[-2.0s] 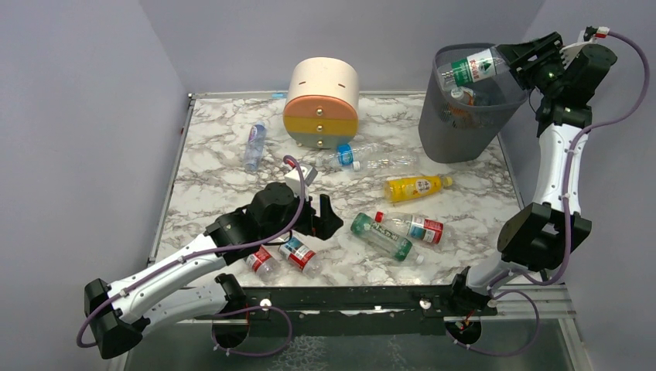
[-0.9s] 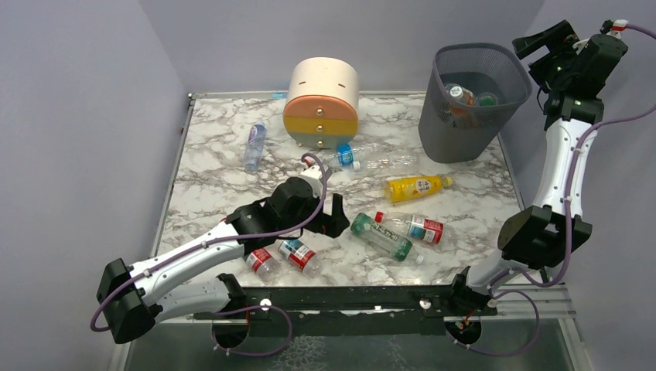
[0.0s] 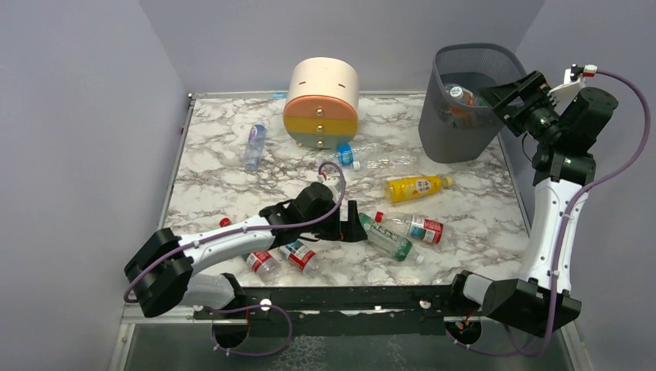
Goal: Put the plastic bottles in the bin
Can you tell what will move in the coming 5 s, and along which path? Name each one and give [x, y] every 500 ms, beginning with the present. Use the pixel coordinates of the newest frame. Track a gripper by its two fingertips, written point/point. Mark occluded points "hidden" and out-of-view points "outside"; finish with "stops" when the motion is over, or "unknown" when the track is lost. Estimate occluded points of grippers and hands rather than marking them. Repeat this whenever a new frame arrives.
green tea bottle with white cap: [385, 239] [385, 239] [386, 240] [388, 239] [380, 231] [362, 221] [358, 215] [362, 210] [364, 210] [362, 209] [361, 205]
left gripper: [367, 237]/[353, 201] [382, 237]/[365, 200] [386, 232]/[368, 197] [390, 229]/[376, 195] [384, 221]/[372, 190] [367, 213]/[357, 186] [365, 207]/[352, 178] [371, 204]/[354, 170] [373, 204]/[354, 170] [371, 203]/[352, 169] [367, 201]/[347, 167]
right gripper: [479, 91]/[499, 114] [469, 102]/[491, 124] [461, 109]/[482, 131] [452, 116]/[473, 136] [441, 123]/[464, 140] [422, 135]/[444, 150] [394, 151]/[413, 161] [367, 163]/[387, 169] [356, 168]/[378, 174] stops

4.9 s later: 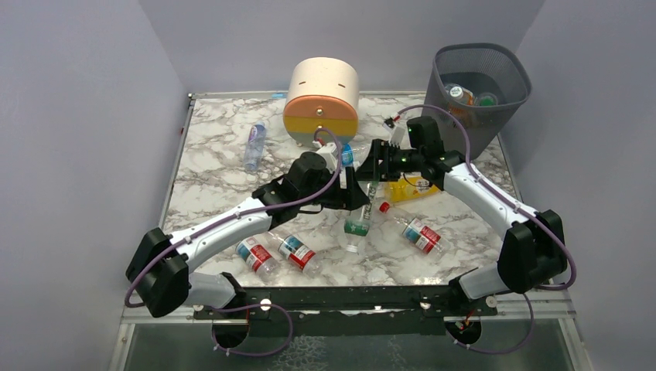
green tea bottle with white cap: [361, 208] [363, 192] [364, 169] [401, 120] [437, 72] [462, 56] [485, 51] [466, 84] [456, 82] stops
left gripper: [369, 201]/[351, 167] [360, 201]/[332, 169] [344, 214]/[313, 183] [343, 218]/[315, 187] [346, 219]/[319, 187] [347, 220]/[320, 188] [347, 220]/[321, 188] [347, 220]/[321, 188] [347, 220]/[321, 188] [348, 222]/[326, 189] [352, 224]/[333, 189]
right gripper: [357, 173]/[379, 179] [354, 164]/[379, 167] [354, 143]/[382, 146] [401, 89]/[426, 102] [452, 37]/[466, 63] [479, 29]/[487, 54] [493, 39]/[502, 55] [470, 48]/[483, 59] [464, 44]/[481, 56] [428, 61]/[451, 85] [414, 99]/[440, 117]

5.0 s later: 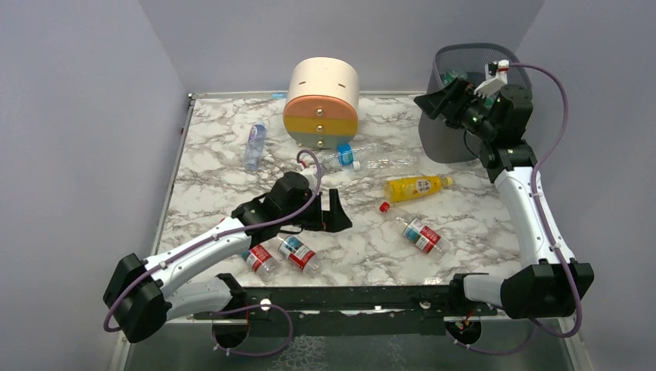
clear bottle with red label and red cap: [296, 252] [296, 252] [297, 250] [298, 249] [299, 247] [303, 244] [307, 242] [310, 236] [315, 227] [317, 223] [318, 220]
left gripper: [352, 224]/[333, 189] [328, 216]/[312, 184] [309, 227]/[312, 196] [291, 238]/[312, 208] [276, 246]/[313, 217] [280, 243]/[313, 218] [285, 241]/[314, 219] [288, 235]/[316, 215] [291, 227]/[320, 208] [292, 223]/[322, 204] [293, 220]/[322, 202]
right gripper: [414, 99]/[440, 117] [399, 118]/[425, 134] [393, 126]/[419, 141] [387, 134]/[413, 148] [382, 142]/[408, 155] [379, 148]/[404, 159] [375, 154]/[401, 163] [366, 170]/[391, 175] [352, 193]/[377, 194] [342, 213]/[364, 210] [330, 227]/[349, 221]

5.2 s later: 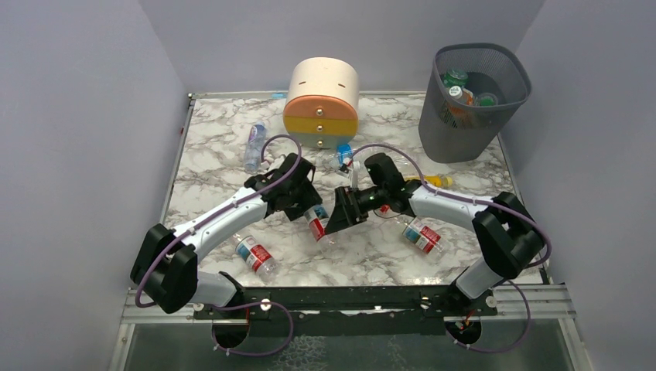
clear bottle with red label and red cap: [318, 219] [317, 216] [316, 214] [315, 191] [320, 151] [386, 79] [477, 30] [477, 33] [434, 46] [393, 78] [369, 109]
left gripper: [293, 219]/[322, 201] [291, 219]/[322, 199] [288, 219]/[323, 196] [291, 207]/[311, 181] [309, 187]/[282, 163] [314, 185]/[278, 162] [316, 185]/[282, 161] [318, 185]/[284, 161] [318, 185]/[284, 161] [320, 185]/[287, 160] [323, 184]/[291, 158]
right gripper: [325, 233]/[343, 225] [321, 237]/[340, 227] [319, 239]/[336, 227] [318, 222]/[336, 211] [320, 187]/[337, 177] [372, 108]/[393, 109] [449, 51]/[470, 64] [462, 49]/[484, 65] [459, 53]/[480, 71] [439, 55]/[461, 70] [396, 68]/[419, 78]

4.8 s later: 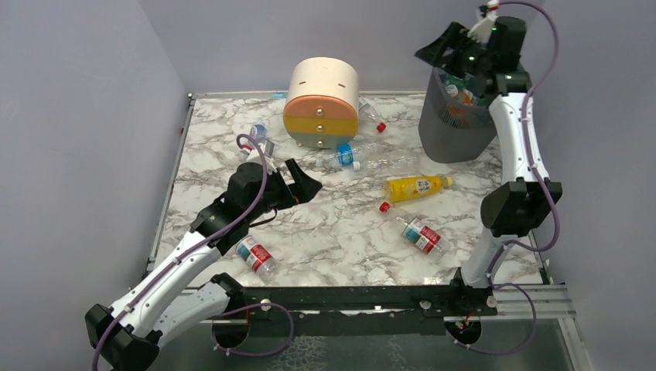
clear bottle with red label and red cap: [369, 111] [369, 108] [368, 106] [367, 105] [366, 104] [374, 82] [398, 34] [474, 18] [489, 38] [486, 54] [487, 56]
right gripper: [415, 54]/[439, 66] [366, 90]/[388, 96] [365, 113]/[381, 116] [365, 120]/[380, 122] [366, 128]/[378, 128] [373, 112]/[384, 114] [395, 78]/[407, 85] [458, 68]/[471, 79] [474, 79]/[486, 89] [469, 84]/[486, 95] [468, 81]/[486, 93]

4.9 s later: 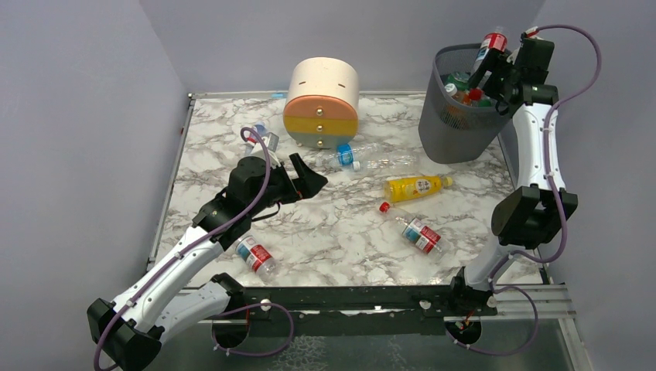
clear bottle with red label and red cap: [487, 56] [488, 56] [492, 54] [500, 41] [500, 29] [492, 47] [485, 66] stops
left gripper: [328, 180]/[294, 154] [328, 180]/[295, 154] [329, 181]/[297, 154] [332, 182]/[303, 153] [336, 182]/[309, 153] [335, 181]/[306, 152] [333, 180]/[303, 152] [330, 191]/[299, 162] [332, 194]/[299, 166] [338, 196]/[306, 166] [366, 206]/[342, 172]
right gripper: [468, 82]/[486, 93] [467, 78]/[485, 90] [472, 75]/[486, 87] [472, 73]/[486, 83] [465, 70]/[478, 79] [460, 65]/[475, 74] [459, 60]/[475, 69] [436, 76]/[459, 94] [422, 91]/[449, 108] [410, 102]/[438, 118] [396, 113]/[424, 125]

